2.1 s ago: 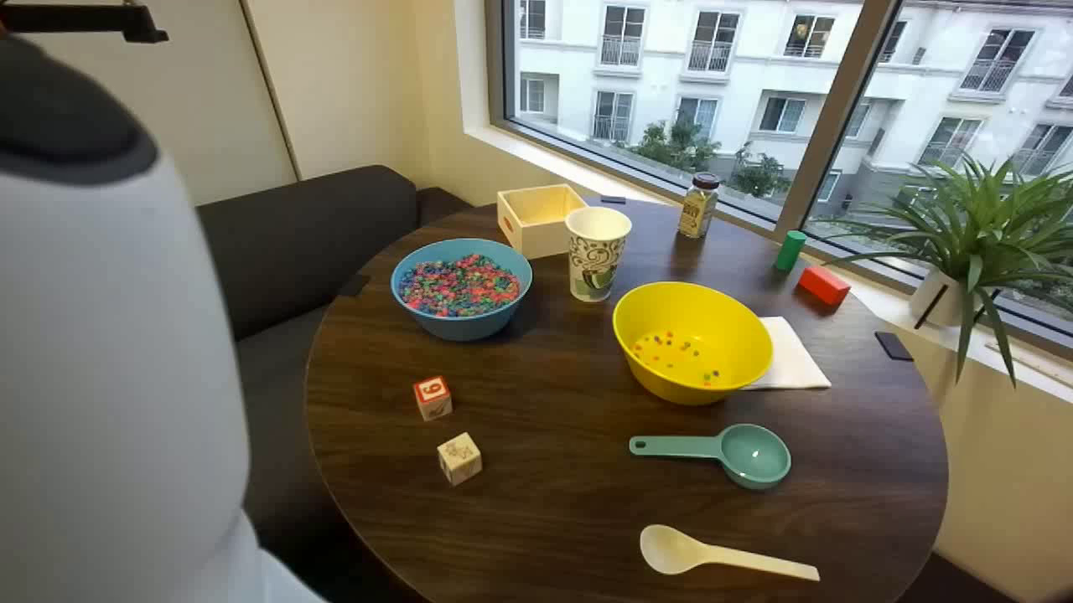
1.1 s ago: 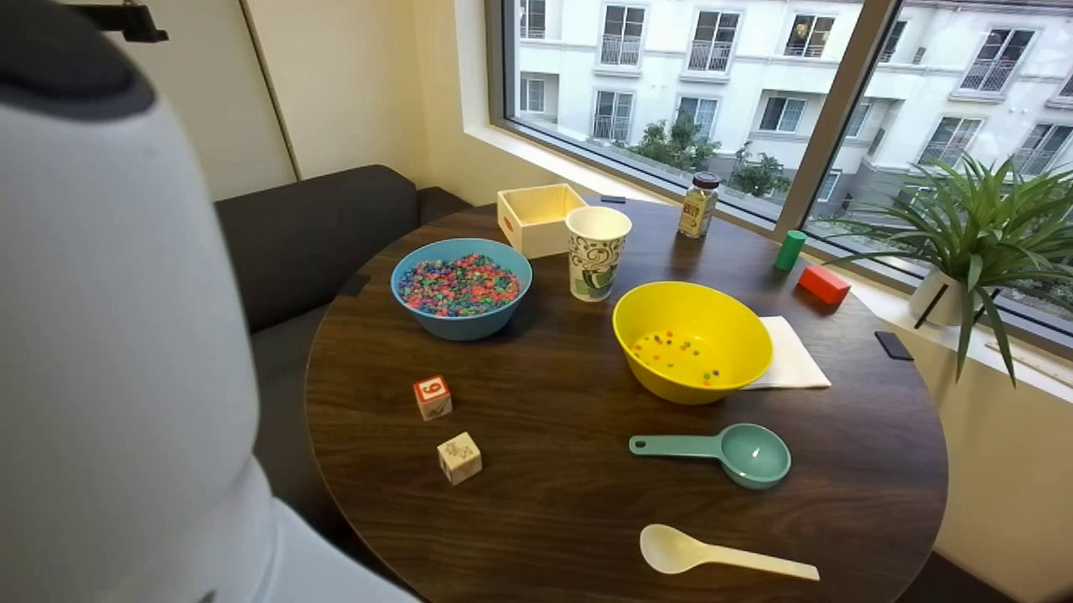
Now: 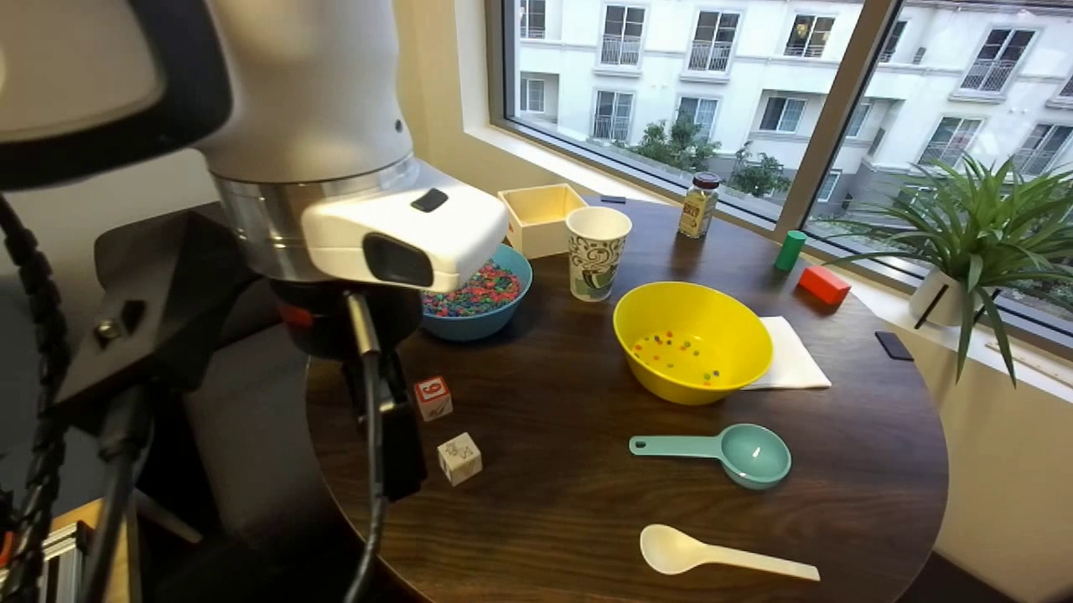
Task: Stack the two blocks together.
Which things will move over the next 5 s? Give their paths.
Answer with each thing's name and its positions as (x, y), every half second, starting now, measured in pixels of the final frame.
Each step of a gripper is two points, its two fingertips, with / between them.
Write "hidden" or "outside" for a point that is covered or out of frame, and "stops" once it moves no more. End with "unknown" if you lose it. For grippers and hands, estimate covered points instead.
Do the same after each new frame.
wooden block with red number 6: (433, 397) hidden hidden (433, 397) (433, 399) (432, 402) (424, 402) (430, 432) (444, 430) (454, 435) (456, 437)
gripper: (407, 493)/(381, 407) (428, 454)/(396, 387) (451, 432)/(417, 372) (454, 419)/(426, 366) (451, 406)/(440, 385) (453, 402)/(441, 381) (443, 406)/(430, 383) (455, 436)/(440, 411) (469, 435)/(452, 411) (477, 440)/(460, 417) (478, 440)/(461, 417)

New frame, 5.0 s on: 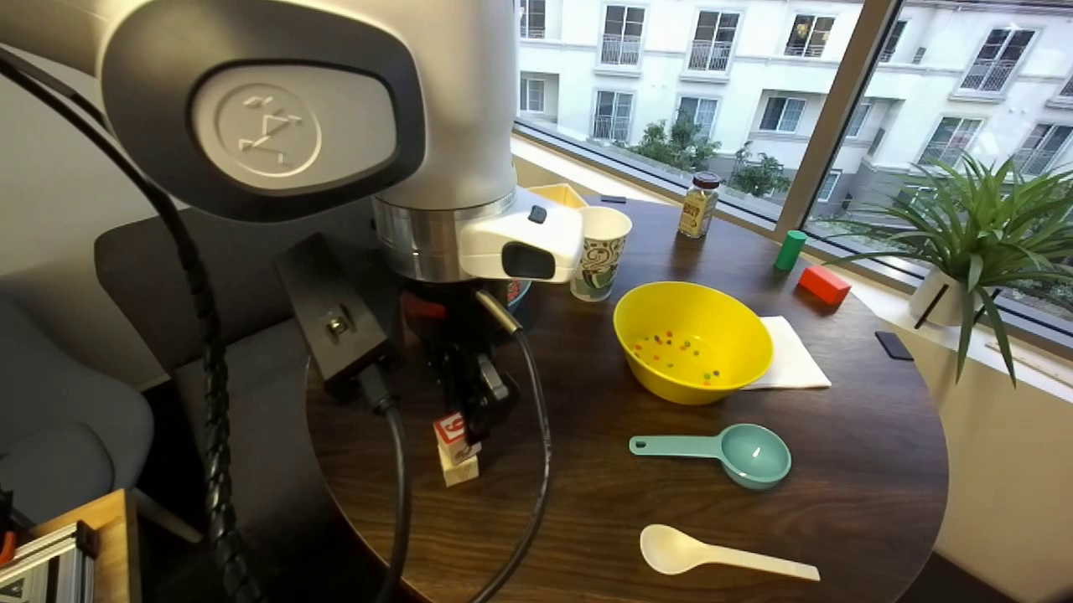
gripper: (478, 440)/(461, 417) (477, 437)/(461, 414) (475, 432)/(460, 408) (474, 432)/(461, 407) (474, 433)/(461, 408) (468, 437)/(457, 411) (469, 443)/(460, 415) (467, 449)/(458, 421) (467, 449)/(459, 421) (466, 451)/(459, 422) (470, 464)/(457, 412)

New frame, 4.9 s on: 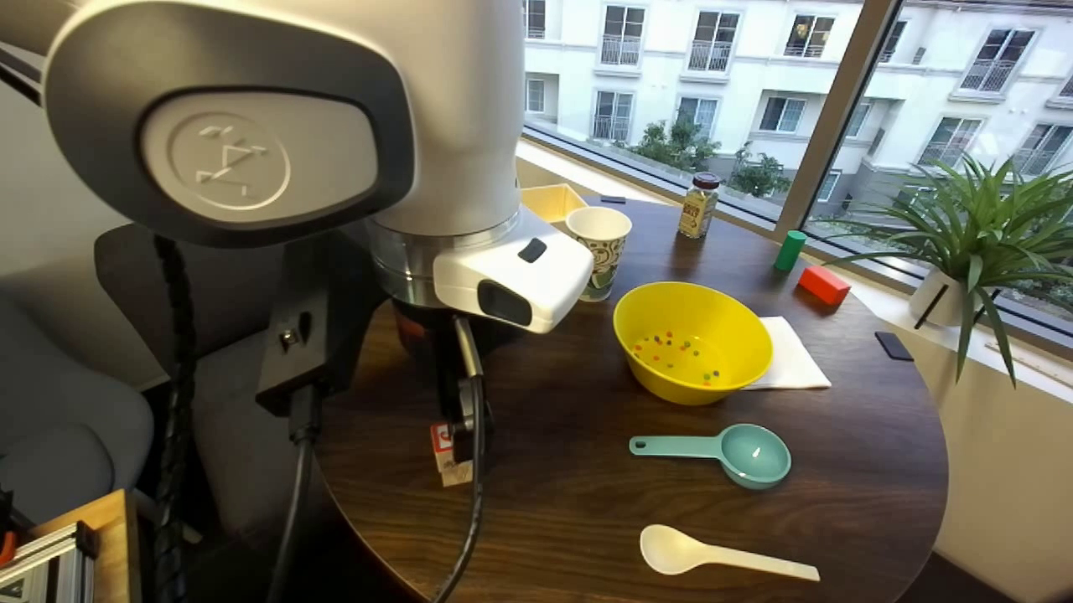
wooden block with red number 6: (453, 446) (453, 446) (453, 446) (453, 446) (453, 446) (453, 446) (453, 446) (453, 446) (449, 435) (444, 422) (414, 408)
gripper: (468, 458)/(458, 418) (471, 477)/(452, 395) (439, 501)/(424, 405) (458, 506)/(442, 410) (459, 492)/(443, 398) (453, 485)/(443, 391) (446, 479)/(438, 385) (457, 482)/(449, 388) (448, 461)/(445, 417) (445, 454)/(442, 420) (417, 429)/(415, 397)

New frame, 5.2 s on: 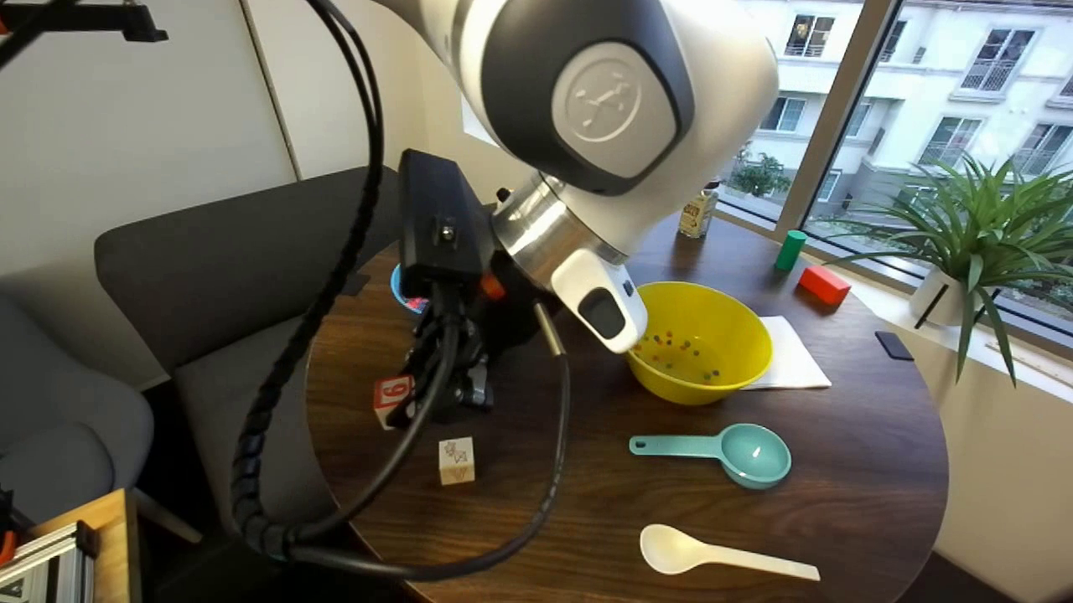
wooden block with red number 6: (397, 402) (395, 436) (387, 453) (402, 456) (420, 458) (436, 445) (442, 441) (446, 439) stops
gripper: (397, 429)/(397, 399) (398, 461)/(396, 432) (396, 473)/(394, 446) (399, 471)/(397, 444) (428, 474)/(425, 448) (443, 460)/(440, 435) (449, 457)/(447, 432) (449, 456)/(447, 431) (456, 451)/(455, 426) stops

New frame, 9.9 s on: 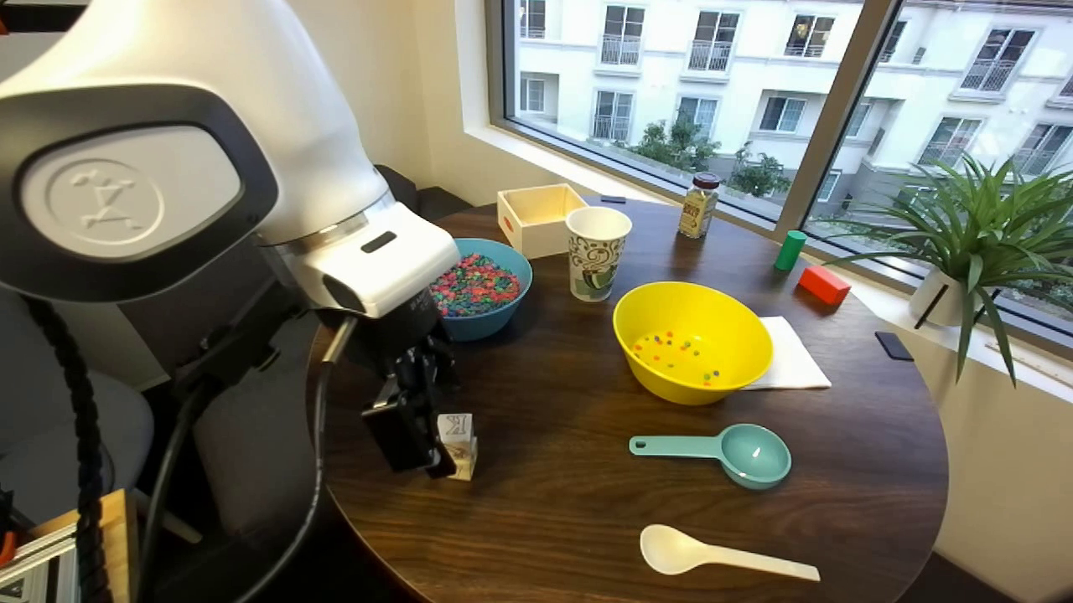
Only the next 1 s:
gripper: (448, 471)/(456, 397) (444, 438)/(459, 361) (404, 414)/(439, 329)

